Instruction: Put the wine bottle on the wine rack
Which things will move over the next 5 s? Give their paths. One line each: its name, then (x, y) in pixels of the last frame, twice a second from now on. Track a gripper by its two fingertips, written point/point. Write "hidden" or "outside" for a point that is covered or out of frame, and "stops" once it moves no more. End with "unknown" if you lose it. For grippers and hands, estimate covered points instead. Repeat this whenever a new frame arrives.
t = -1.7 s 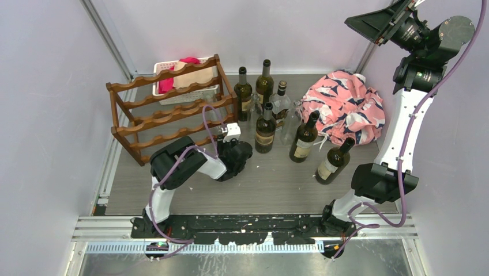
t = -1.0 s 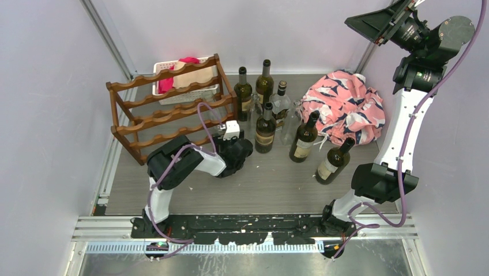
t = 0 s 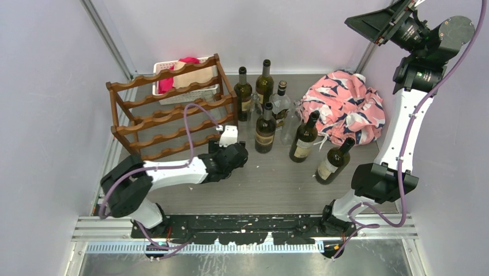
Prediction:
robot's left gripper: (218, 152)/(237, 153) (220, 135)/(233, 137) (232, 149)/(232, 149) (232, 155)/(233, 155) (228, 145)/(228, 145) (227, 141)/(227, 142) (229, 151)/(231, 153) (221, 131)/(237, 146) (192, 100)/(211, 107) (186, 111)/(206, 120) (186, 111)/(206, 120)
robot's right gripper: (347, 20)/(349, 23) (347, 20)/(350, 22) (347, 20)/(350, 22) (347, 20)/(350, 22) (347, 20)/(351, 22) (347, 20)/(351, 21) (347, 21)/(350, 21) (334, 31)/(339, 24) (302, 74)/(328, 64) (334, 135)/(362, 121) (336, 145)/(354, 139)

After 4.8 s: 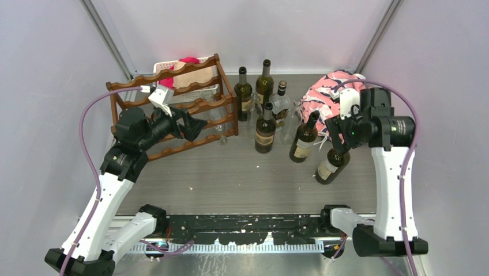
dark wine bottle with white label: (333, 163) (333, 163) (317, 171) (296, 172) (275, 172) (274, 174) (267, 177) (258, 180) (252, 189) (249, 193) (250, 194)
robot's left gripper: (186, 111)/(206, 120) (186, 111)/(206, 120) (201, 116)/(216, 131) (238, 151)/(244, 173) (257, 168)/(267, 191) (260, 164)/(274, 185) (263, 170)/(274, 186) (248, 174)/(255, 191) (237, 185)/(239, 204) (236, 190)/(238, 209) (238, 192)/(240, 210)
robot's right gripper: (335, 145)/(356, 137) (341, 144)/(350, 141) (330, 150)/(338, 147) (302, 150)/(308, 147) (288, 146)/(293, 144) (287, 147)/(292, 144) (286, 148)/(291, 145) (286, 160)/(296, 151) (296, 179)/(294, 154) (298, 188)/(293, 164) (298, 196)/(292, 172)

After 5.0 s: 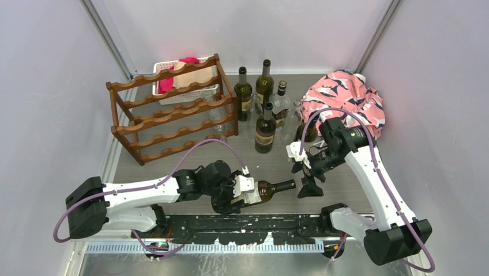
dark wine bottle with white label: (251, 194) (251, 194) (252, 195) (254, 196) (255, 197) (255, 198) (254, 200) (254, 200) (253, 198) (248, 183) (234, 175)
robot's left gripper: (239, 192)/(240, 210) (240, 194)/(242, 211) (243, 194)/(245, 212) (244, 195)/(246, 213) (243, 190)/(248, 210) (240, 169)/(249, 187) (246, 106)/(266, 109) (250, 97)/(279, 95) (228, 131)/(253, 142) (209, 154)/(225, 166) (211, 154)/(228, 166)
robot's right gripper: (298, 196)/(292, 173) (297, 201)/(291, 179) (289, 200)/(284, 180) (281, 194)/(280, 187) (282, 197)/(280, 189) (281, 198)/(281, 191) (279, 198)/(278, 190) (278, 197)/(277, 190) (276, 194)/(275, 187) (268, 182)/(269, 174) (252, 173)/(253, 165)

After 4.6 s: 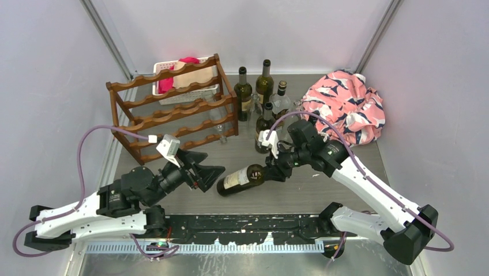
dark wine bottle with white label: (247, 178) (230, 174) (213, 158) (208, 148) (207, 143) (205, 144) (202, 144) (198, 144) (195, 139) (195, 127) (193, 128)
robot's left gripper: (209, 154)/(225, 166) (212, 154)/(229, 166) (201, 152)/(220, 162) (190, 150)/(210, 158) (187, 153)/(208, 161) (185, 164)/(205, 175) (179, 172)/(198, 186) (164, 153)/(183, 164) (166, 146)/(189, 155) (163, 145)/(186, 154) (166, 147)/(189, 156)
robot's right gripper: (264, 178)/(266, 170) (246, 175)/(247, 166) (232, 161)/(233, 152) (222, 152)/(223, 143) (217, 153)/(219, 144) (215, 157)/(216, 149) (215, 159)/(216, 152) (207, 165)/(206, 160) (201, 161)/(199, 156) (200, 161)/(195, 147) (198, 176)/(191, 160)

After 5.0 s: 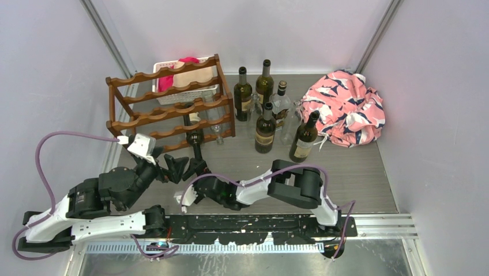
robot's left gripper: (166, 147)/(189, 156) (168, 146)/(192, 156) (173, 139)/(199, 149) (187, 130)/(213, 137) (189, 157)/(208, 158) (189, 157)/(204, 153) (190, 155)/(200, 151) (192, 157)/(199, 153) (193, 156)/(198, 153) (195, 156)/(200, 153) (199, 157)/(203, 154)
robot's right gripper: (198, 175)/(191, 159) (203, 195)/(194, 175) (247, 212)/(231, 189) (269, 182)/(261, 154) (273, 171)/(271, 144) (272, 175)/(269, 149) (269, 176)/(266, 152) stops

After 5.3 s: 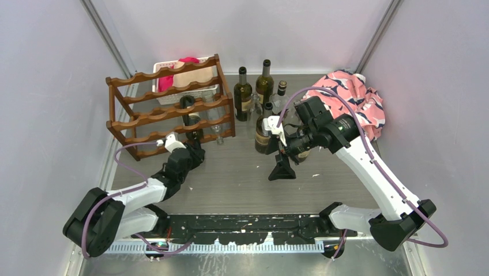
robot's left gripper: (197, 153)/(202, 150) (197, 152)/(202, 149) (195, 149)/(200, 146) (191, 152)/(203, 146) (189, 153)/(203, 147) (197, 143)/(210, 144) (197, 136)/(211, 144) (194, 144)/(207, 152) (194, 141)/(207, 148) (200, 139)/(211, 144) (202, 139)/(213, 145)
robot's right gripper: (268, 178)/(265, 154) (269, 179)/(265, 154) (269, 179)/(265, 155) (269, 180)/(265, 155) (270, 181)/(265, 156) (274, 184)/(267, 158) (296, 146)/(308, 120) (307, 123)/(328, 111) (303, 118)/(322, 111) (302, 122)/(314, 117) (305, 124)/(312, 120)

